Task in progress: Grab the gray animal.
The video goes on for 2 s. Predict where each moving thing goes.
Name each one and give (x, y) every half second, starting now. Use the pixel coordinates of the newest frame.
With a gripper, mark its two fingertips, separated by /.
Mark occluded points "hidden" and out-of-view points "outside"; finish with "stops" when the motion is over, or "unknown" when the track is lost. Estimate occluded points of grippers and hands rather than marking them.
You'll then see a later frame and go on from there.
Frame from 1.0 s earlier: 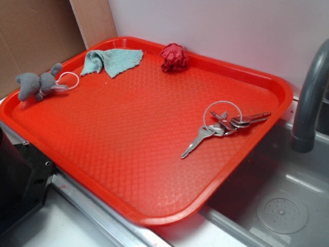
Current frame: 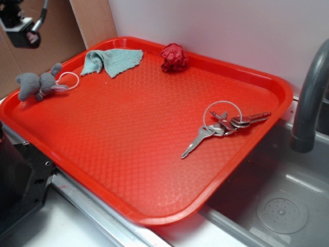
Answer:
gray plush animal: (40, 84) (42, 83) (43, 81) (56, 70) (61, 34)
robot's right gripper: outside/(27, 45) outside/(30, 72) (20, 84)/(53, 90) (42, 85)/(60, 89) (48, 43)/(62, 46)

